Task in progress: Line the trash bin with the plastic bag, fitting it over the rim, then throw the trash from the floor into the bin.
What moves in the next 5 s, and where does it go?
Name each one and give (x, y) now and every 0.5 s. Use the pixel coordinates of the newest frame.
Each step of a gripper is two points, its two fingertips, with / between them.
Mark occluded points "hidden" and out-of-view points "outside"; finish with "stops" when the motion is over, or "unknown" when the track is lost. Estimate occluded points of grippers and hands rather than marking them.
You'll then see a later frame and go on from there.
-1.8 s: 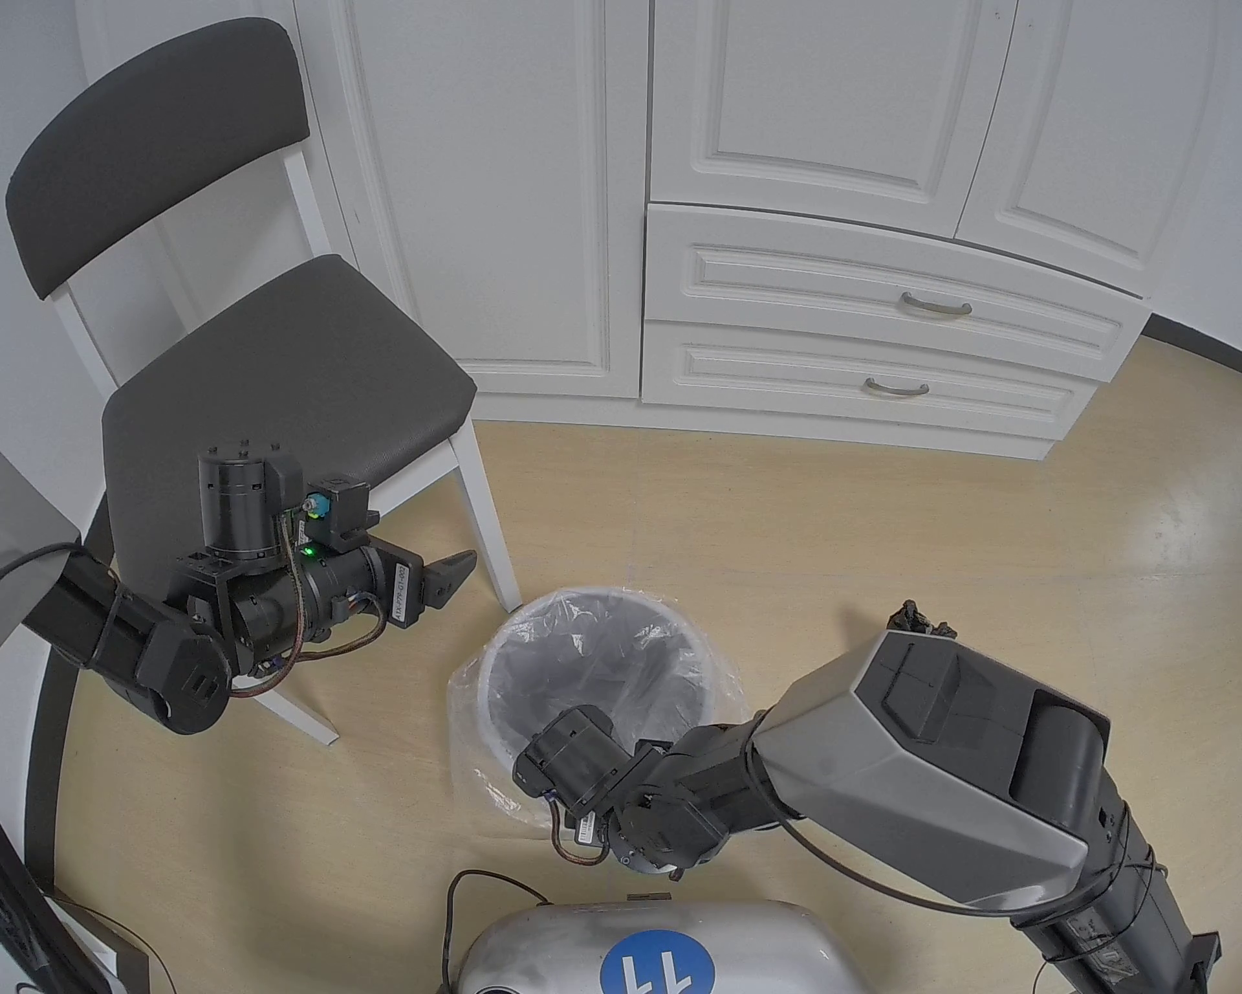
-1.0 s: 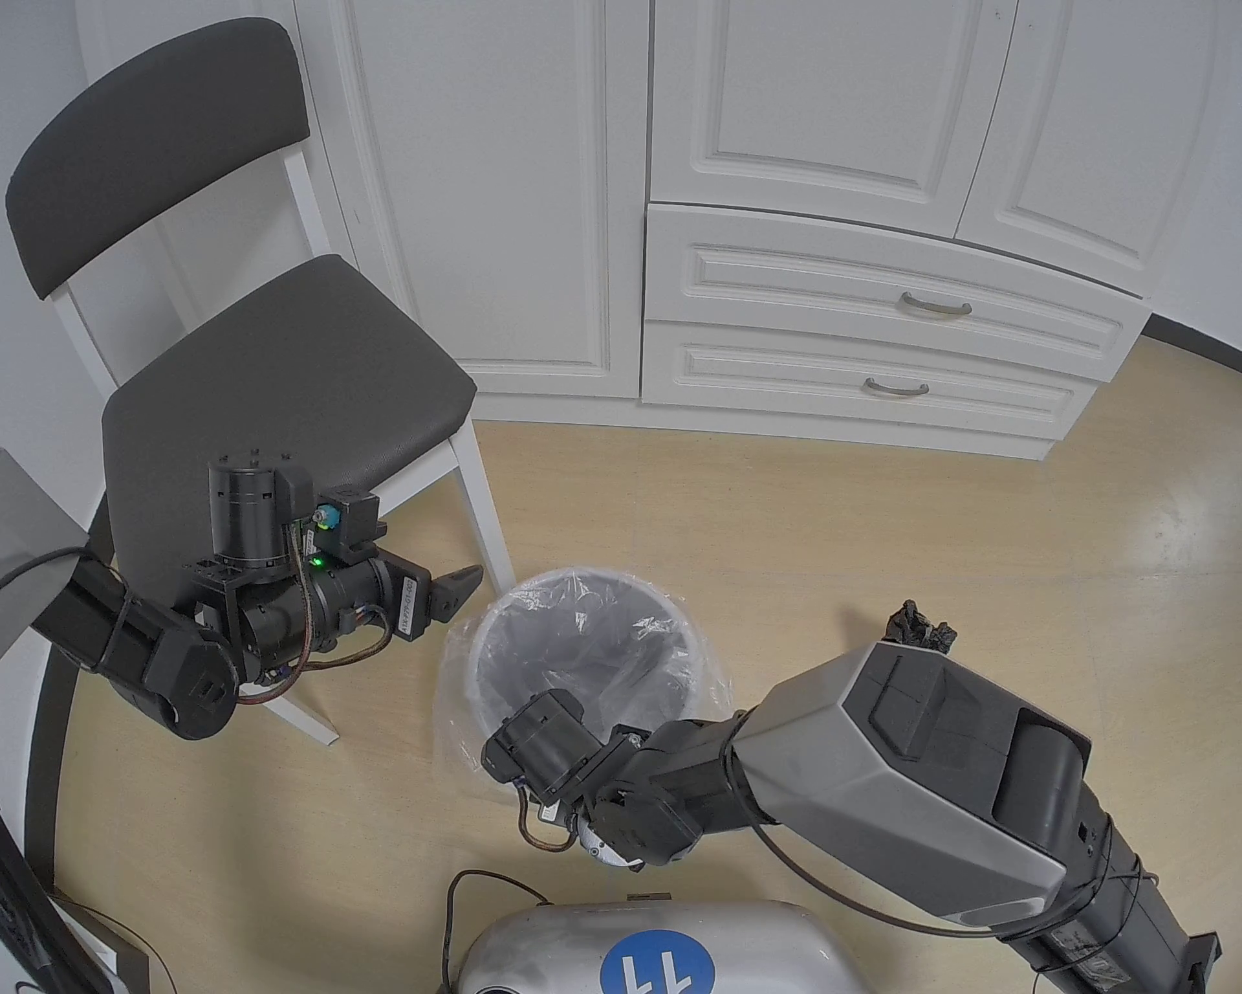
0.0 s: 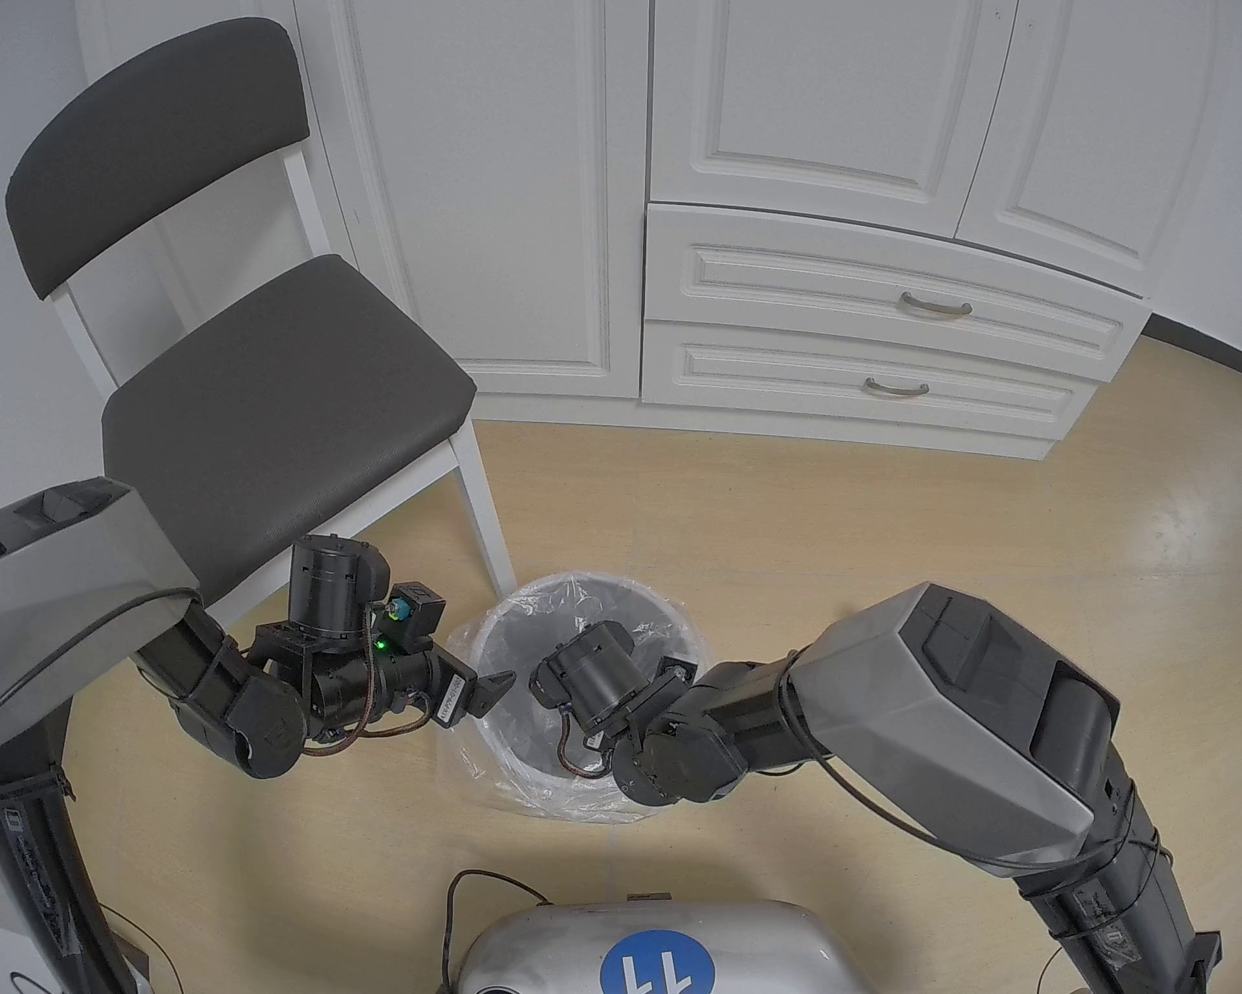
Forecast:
white round trash bin: (588, 687) (590, 689) (607, 697) (617, 685) (615, 681) (615, 681) (613, 681) (625, 685) (638, 688) (636, 684) (626, 675)
clear plastic bin liner: (580, 697) (583, 700) (601, 709) (611, 696) (611, 691) (610, 691) (607, 691) (619, 694) (630, 698) (630, 693) (622, 683)
robot's left gripper: (429, 618)/(510, 674) (422, 612)/(502, 667) (420, 611)/(501, 665) (433, 618)/(513, 674) (448, 621)/(530, 673) (417, 618)/(496, 663) (403, 625)/(481, 670) stops
robot's right gripper: (606, 707)/(700, 735) (642, 738)/(741, 749) (655, 799)/(755, 790) (629, 752)/(729, 757) (625, 748)/(727, 750) (628, 783)/(732, 775) (625, 779)/(729, 772) (605, 707)/(708, 722) (622, 707)/(715, 725) (638, 724)/(739, 734) (624, 711)/(724, 728)

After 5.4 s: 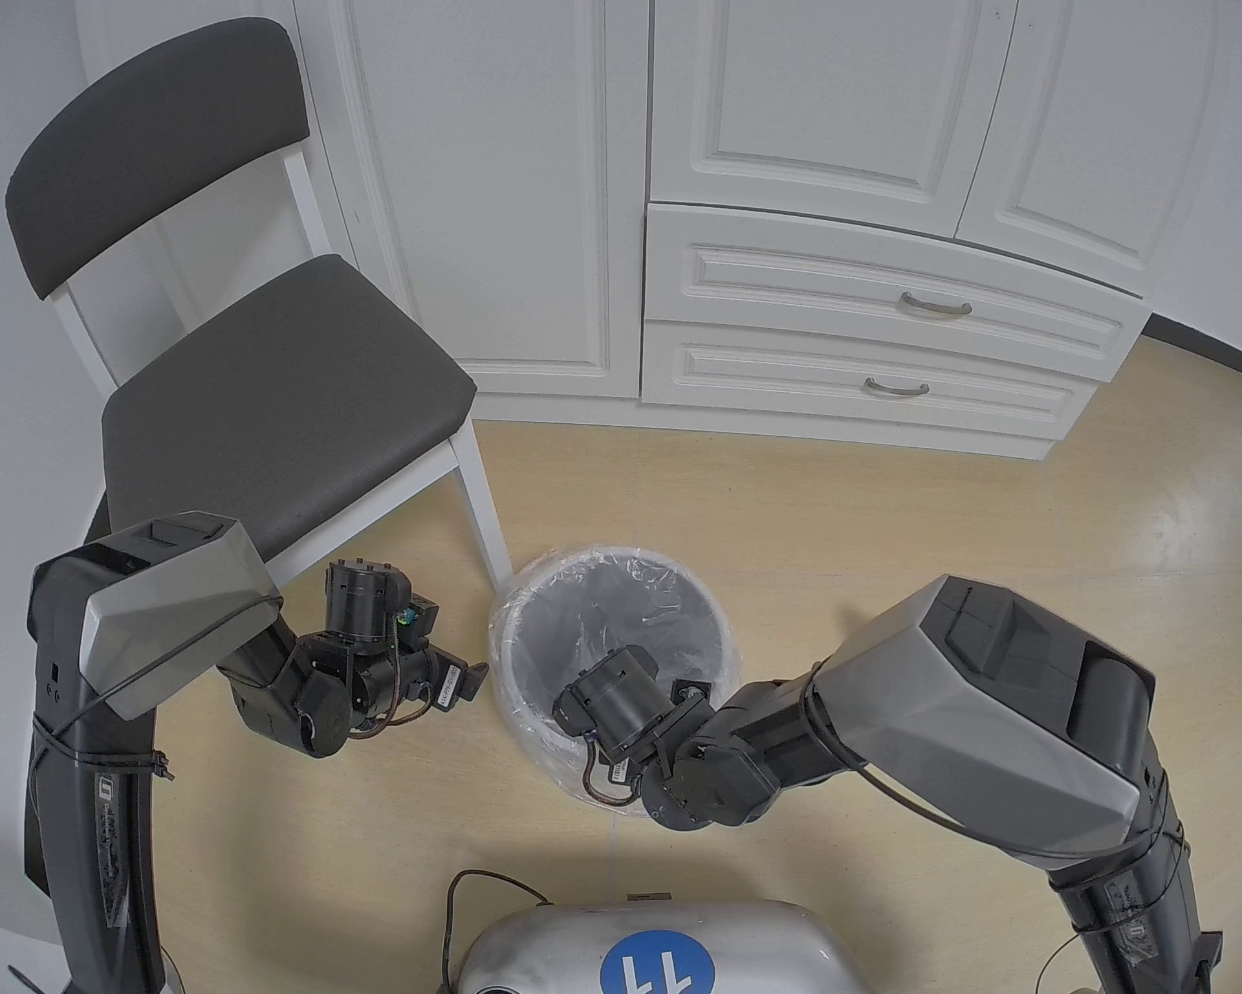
robot's left gripper: (406, 627)/(483, 665) (404, 626)/(480, 664) (403, 623)/(479, 661) (402, 622)/(478, 659) (402, 623)/(478, 661) (405, 625)/(481, 663) (404, 623)/(480, 661) (404, 623)/(480, 661) (404, 624)/(480, 662) (404, 623)/(480, 661) (422, 609)/(502, 649)
robot's right gripper: (626, 740)/(724, 753) (630, 806)/(735, 799) (626, 757)/(732, 762) (618, 721)/(717, 738) (603, 770)/(705, 779) (608, 776)/(709, 784) (615, 702)/(709, 728) (606, 741)/(704, 759) (607, 775)/(704, 786) (602, 760)/(695, 777) (565, 784)/(661, 800)

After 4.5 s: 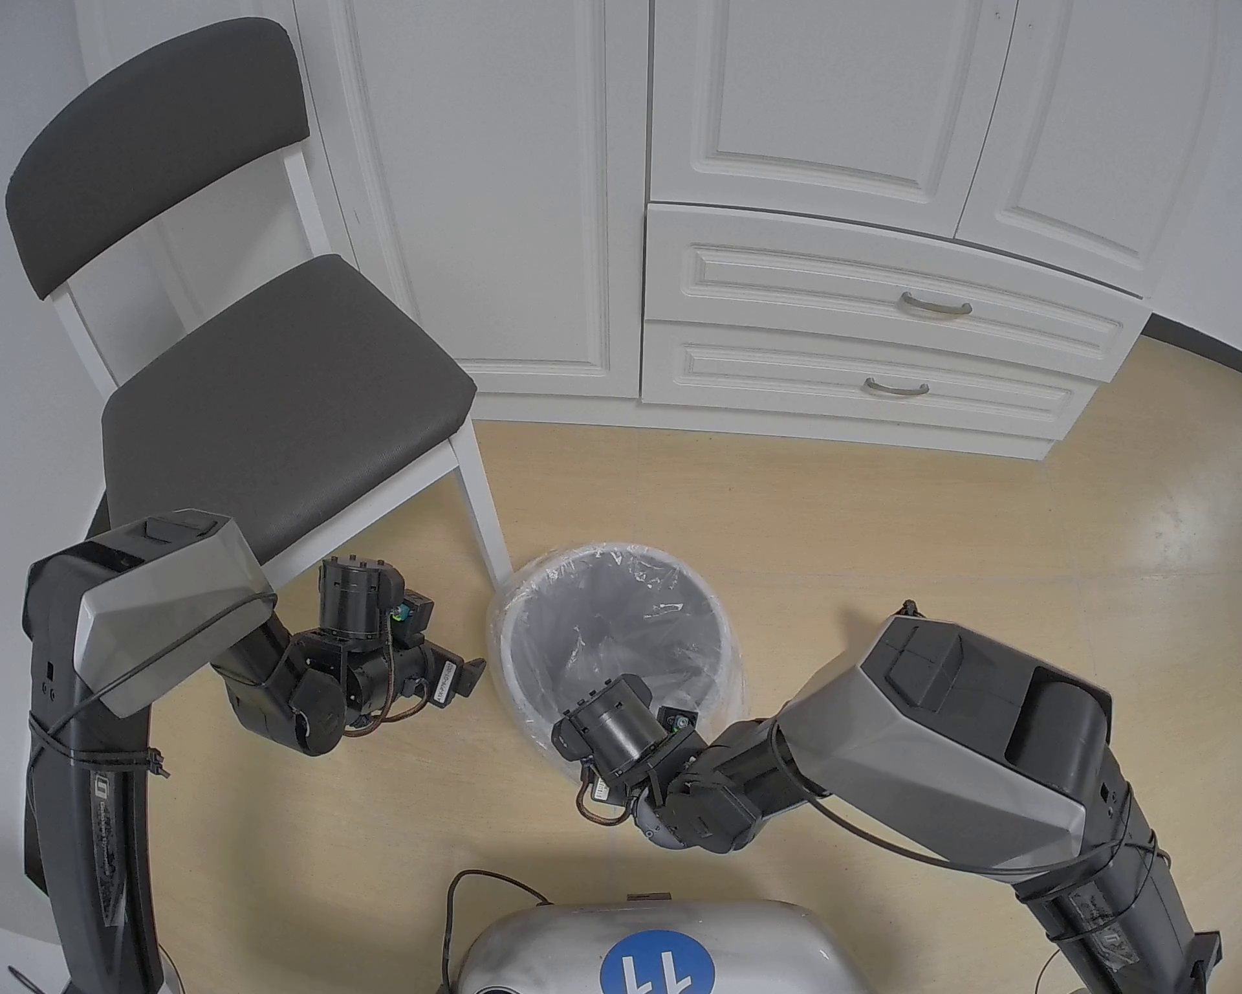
white round trash bin: (617, 664) (617, 664) (617, 664) (617, 664) (617, 664) (618, 664) (620, 664) (628, 662) (635, 661) stops
clear plastic bin liner: (617, 672) (617, 672) (617, 672) (617, 672) (615, 674) (616, 674) (619, 674) (626, 673) (633, 672) stops
robot's left gripper: (404, 623)/(480, 661) (422, 609)/(502, 649) (452, 607)/(535, 642) (451, 617)/(533, 652) (422, 604)/(503, 638) (421, 608)/(501, 645) (418, 613)/(497, 652) (419, 616)/(497, 655) (420, 615)/(499, 654) (421, 608)/(502, 648) (424, 594)/(506, 635)
robot's right gripper: (602, 760)/(695, 777) (565, 784)/(661, 800) (555, 796)/(653, 810) (559, 779)/(657, 795) (614, 704)/(708, 727) (646, 716)/(740, 729) (664, 717)/(762, 723) (662, 757)/(760, 753) (657, 733)/(755, 734) (628, 677)/(726, 693) (582, 707)/(678, 721)

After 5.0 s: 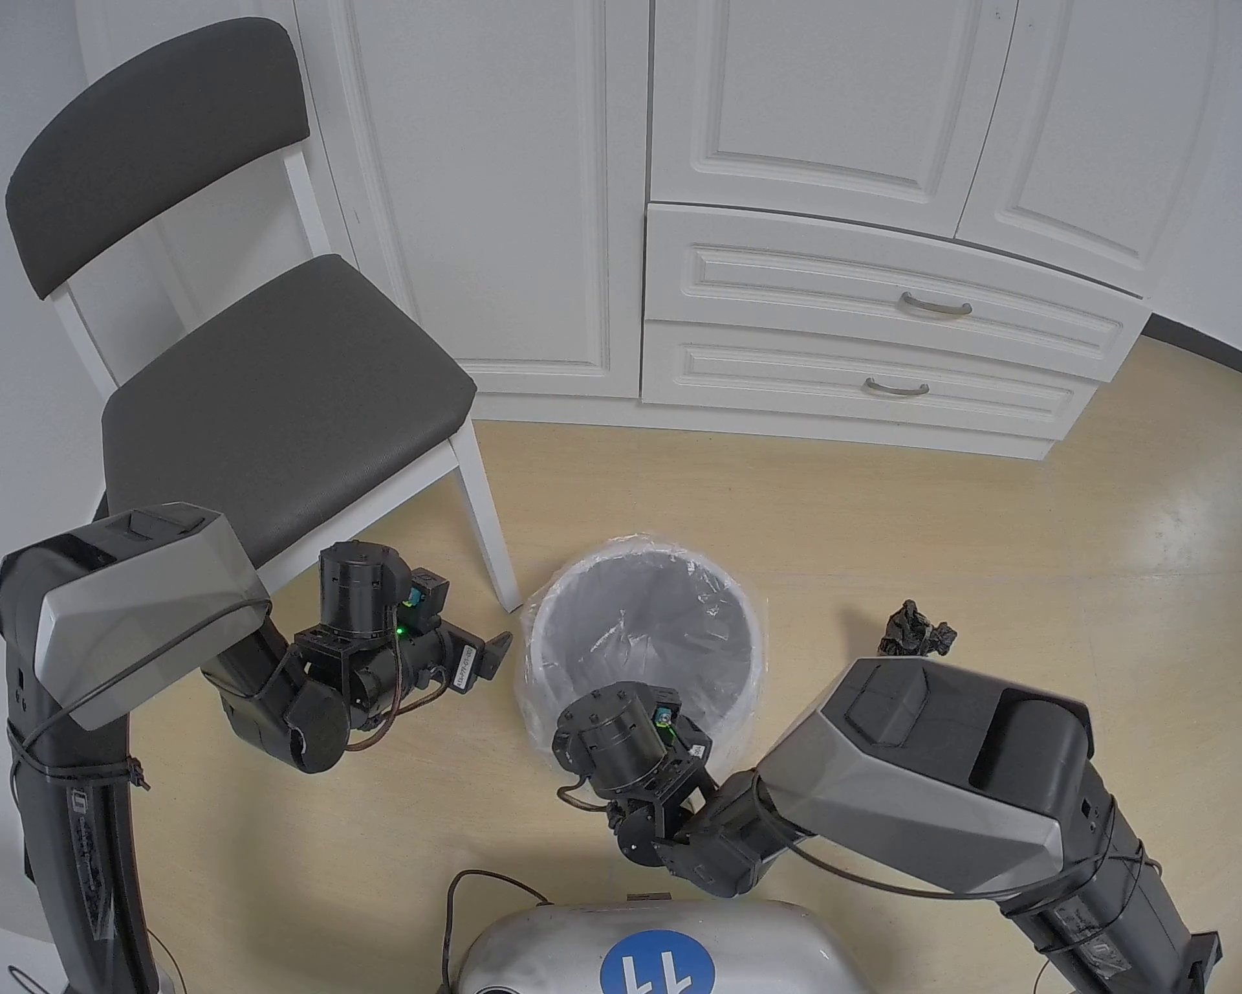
clear plastic bin liner: (642, 670) (663, 670) stops
crumpled black plastic: (908, 652) (908, 652) (908, 652) (908, 652) (908, 652) (908, 652) (908, 652) (908, 652) (907, 648) (904, 642) (881, 616)
white printed wrapper: hidden hidden (924, 689) (924, 689) (924, 689) (924, 689) (924, 689) (924, 689) (921, 682) (917, 671) (914, 662)
robot's left gripper: (424, 594)/(506, 635) (435, 593)/(518, 636) (437, 589)/(524, 635) (442, 548)/(539, 606) (364, 448)/(471, 500) (321, 382)/(434, 427) (363, 335)/(474, 369) (386, 381)/(494, 407) (380, 392)/(488, 421) (365, 363)/(476, 393) (346, 357)/(457, 388)
robot's right gripper: (582, 707)/(678, 721) (575, 708)/(671, 722) (635, 654)/(745, 655) (807, 578)/(931, 552) (1013, 529)/(1119, 486) (1133, 505)/(1226, 457) (1078, 488)/(1172, 463) (960, 574)/(1043, 560) (887, 617)/(955, 625) (900, 646)/(921, 654) (928, 599)/(931, 601)

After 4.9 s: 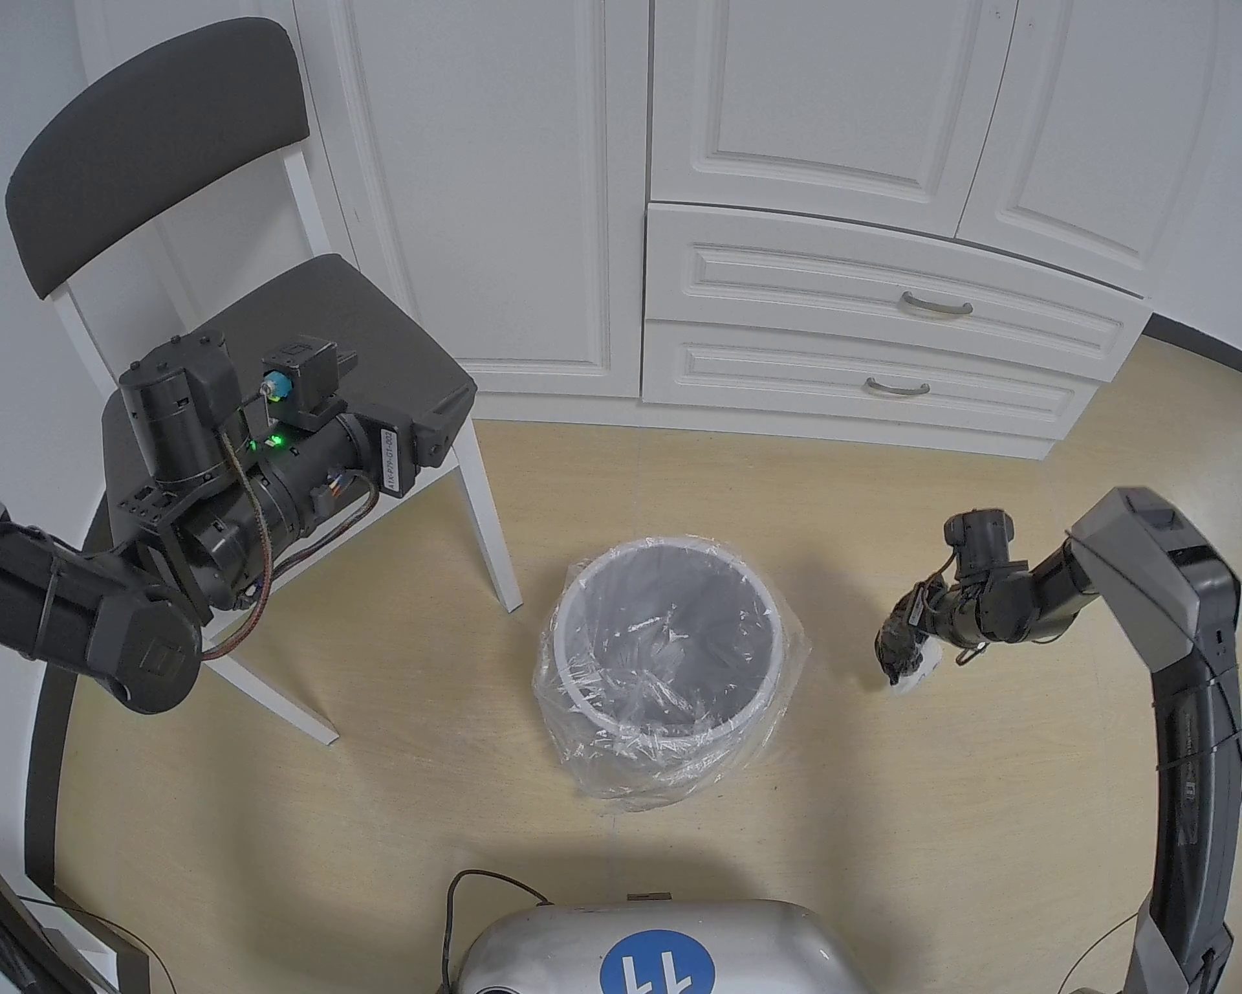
crumpled black plastic: (902, 637) (794, 531) (696, 519) (651, 613) (667, 651) (672, 658) (669, 648) (664, 648) (637, 627) stops
white printed wrapper: (914, 662) hidden hidden hidden hidden hidden hidden hidden hidden (681, 676) (681, 676)
robot's left gripper: (353, 359)/(464, 389) (294, 342)/(408, 382) (223, 308)/(339, 345) (205, 305)/(321, 342) (201, 304)/(317, 342) (201, 307)/(317, 345) (203, 307)/(319, 348) (203, 309)/(320, 352) (203, 309)/(320, 353) (218, 320)/(336, 371) (235, 310)/(351, 331)
robot's right gripper: (925, 620)/(929, 621) (847, 507)/(852, 508) (690, 531)/(696, 532) (656, 610)/(662, 611) (674, 652)/(679, 652) (674, 672)/(679, 673) (672, 655)/(677, 656) (662, 645)/(680, 651) (635, 612)/(715, 641) (728, 598)/(832, 575) (1004, 422)/(1108, 401)

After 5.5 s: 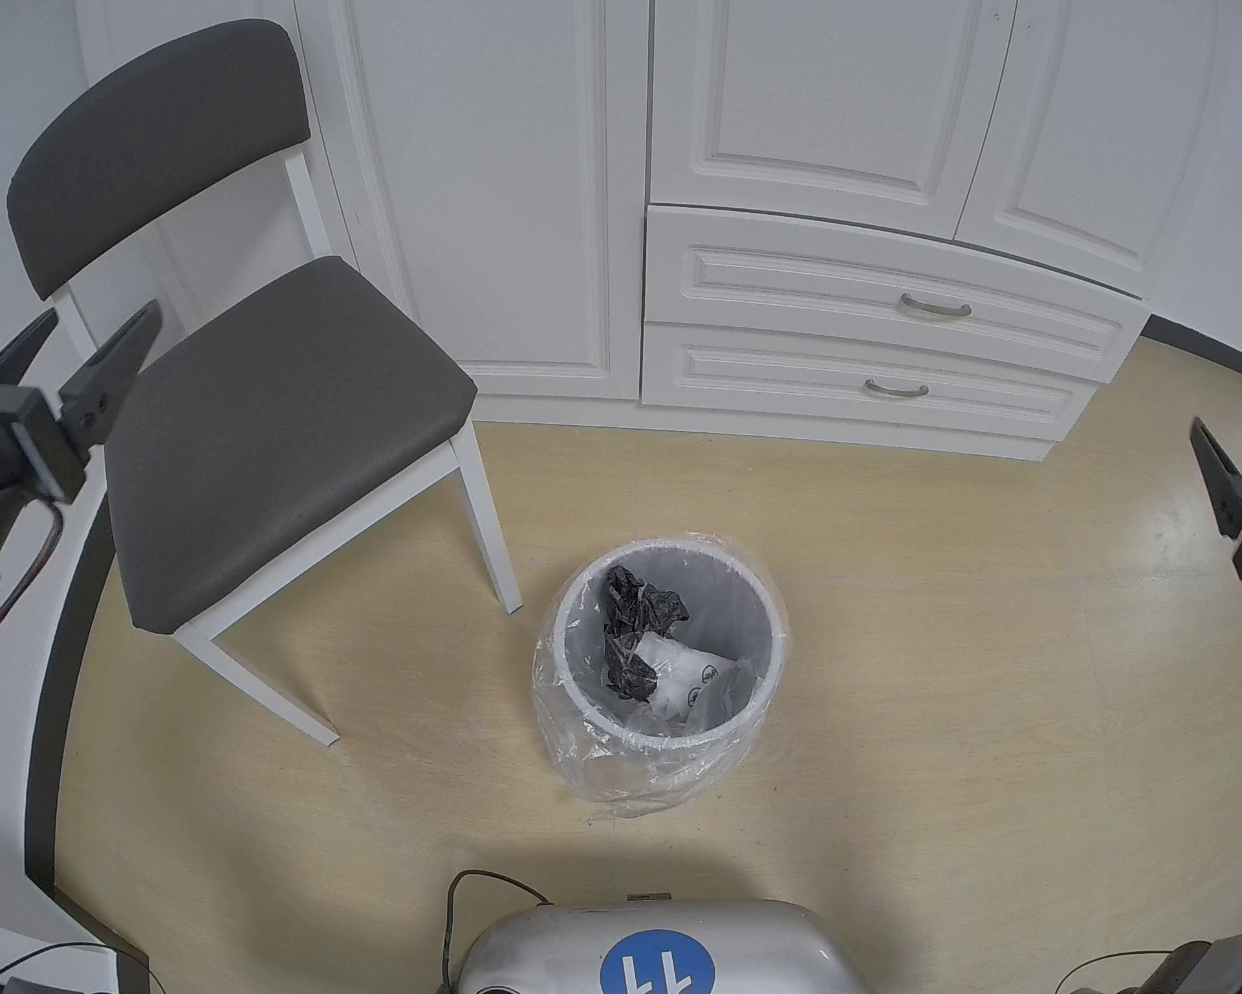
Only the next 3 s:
robot's left gripper: (52, 319)/(149, 310) outside/(0, 472) outside outside/(37, 790) (33, 824)/(121, 861) (54, 832)/(143, 878) (55, 833)/(144, 879)
robot's right gripper: (1201, 425)/outside outside outside outside (1204, 799)/outside (1194, 807)/outside (1152, 851)/(1220, 801)

